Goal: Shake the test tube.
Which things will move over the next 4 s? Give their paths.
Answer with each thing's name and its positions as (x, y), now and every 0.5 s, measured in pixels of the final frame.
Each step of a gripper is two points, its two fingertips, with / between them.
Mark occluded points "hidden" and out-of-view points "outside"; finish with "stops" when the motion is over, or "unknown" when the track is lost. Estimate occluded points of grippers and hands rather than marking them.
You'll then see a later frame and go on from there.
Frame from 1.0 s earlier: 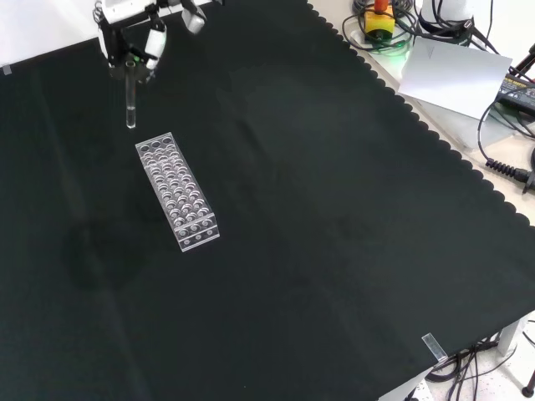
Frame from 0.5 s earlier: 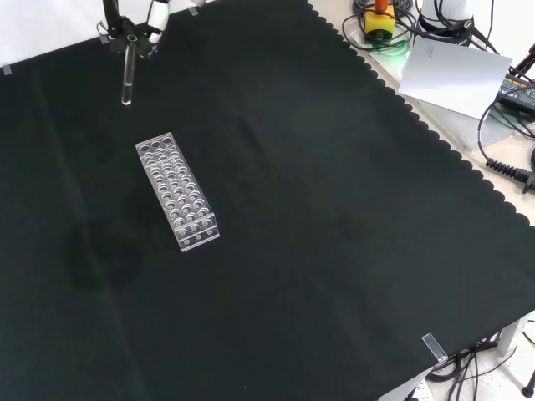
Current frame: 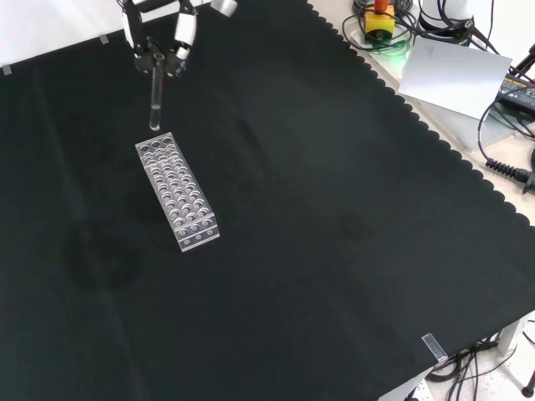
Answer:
clear test tube: (156, 92) (170, 100) (160, 69) (152, 53) (147, 44) (146, 52) (152, 84) (153, 85) (141, 48)
robot gripper: (149, 66)/(167, 66) (162, 73)/(181, 74) (152, 44)/(170, 44) (145, 28)/(162, 30) (140, 17)/(157, 21) (139, 23)/(157, 27) (145, 53)/(165, 54) (146, 56)/(165, 57) (134, 22)/(151, 24)

